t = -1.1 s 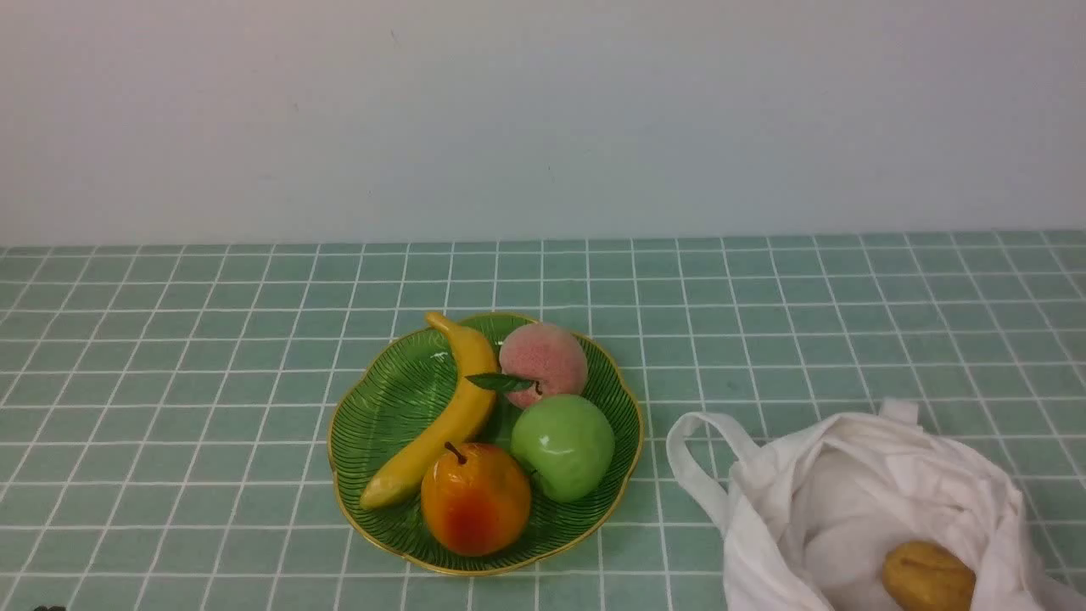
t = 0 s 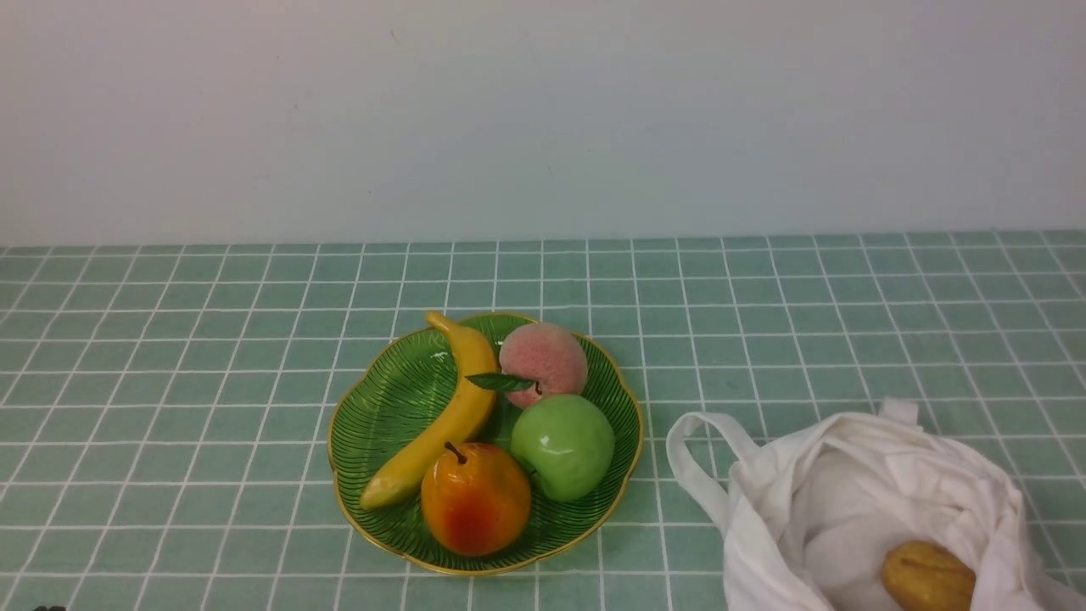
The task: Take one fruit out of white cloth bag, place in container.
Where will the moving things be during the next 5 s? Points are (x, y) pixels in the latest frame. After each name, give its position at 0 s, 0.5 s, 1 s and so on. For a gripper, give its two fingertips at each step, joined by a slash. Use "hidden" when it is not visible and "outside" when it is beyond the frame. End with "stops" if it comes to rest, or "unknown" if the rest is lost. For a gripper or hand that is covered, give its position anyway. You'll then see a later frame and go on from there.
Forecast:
brown kiwi fruit: (928, 579) (928, 579) (928, 579) (928, 579) (928, 579) (931, 584) (941, 590) (953, 589) (912, 506) (581, 382) (465, 392)
robot's right gripper: outside outside outside (1077, 456)/(1077, 456) (949, 513)/(949, 513) (892, 559)/(923, 533) (884, 591)/(933, 540) (910, 590)/(951, 551) (875, 489)/(927, 457) (552, 332)/(598, 300) (356, 375)/(402, 346)

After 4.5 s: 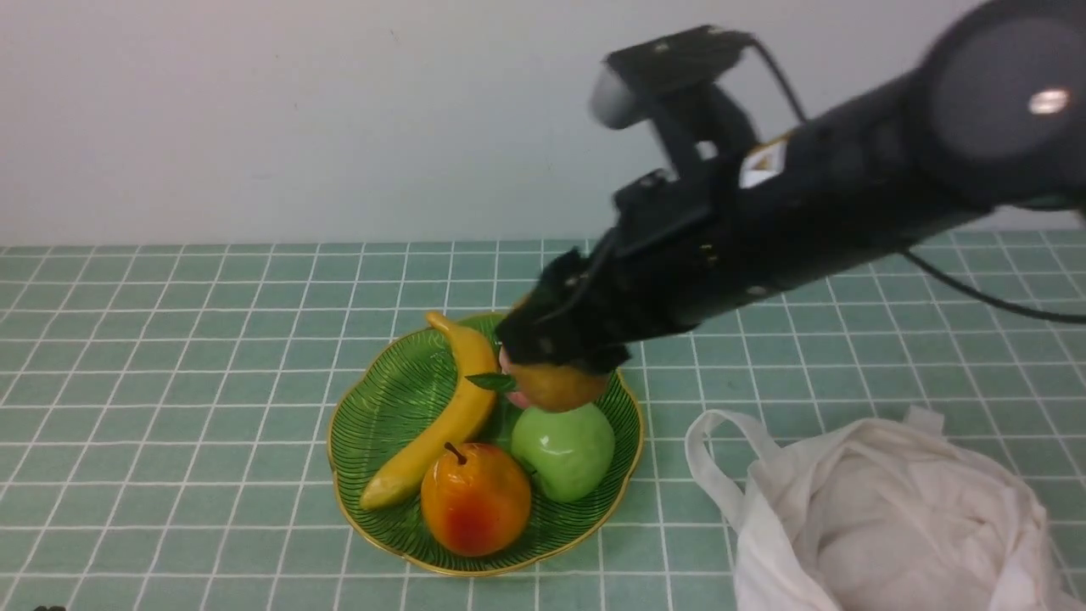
brown kiwi fruit: (558, 373) (459, 394) (402, 407) (407, 411) (399, 419) stops
robot's right gripper: (526, 335)/(572, 303) (356, 377)/(401, 349) (351, 390)/(413, 353) (408, 300)/(441, 279) outside outside outside outside outside outside outside

